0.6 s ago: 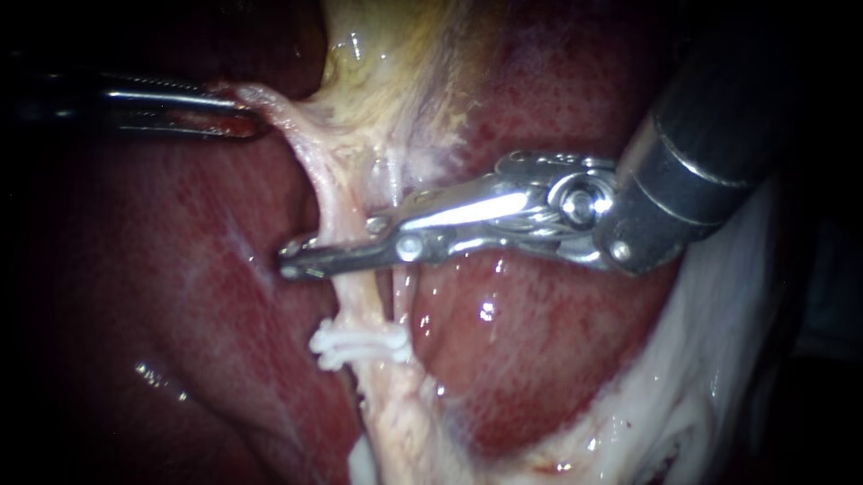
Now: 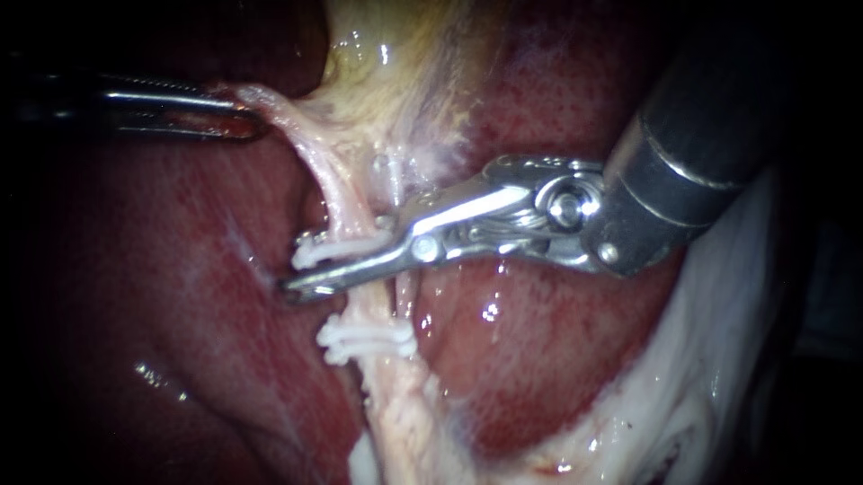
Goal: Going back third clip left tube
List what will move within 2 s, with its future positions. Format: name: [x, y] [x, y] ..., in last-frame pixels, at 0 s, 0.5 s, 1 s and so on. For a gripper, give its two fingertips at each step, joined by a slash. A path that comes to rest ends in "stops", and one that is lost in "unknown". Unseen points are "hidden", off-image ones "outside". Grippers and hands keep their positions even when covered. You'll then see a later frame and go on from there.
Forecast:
right gripper: [301, 242]/[280, 288] [320, 229]/[305, 287] [383, 214]/[377, 290] [493, 217]/[492, 308] [546, 224]/[547, 318]

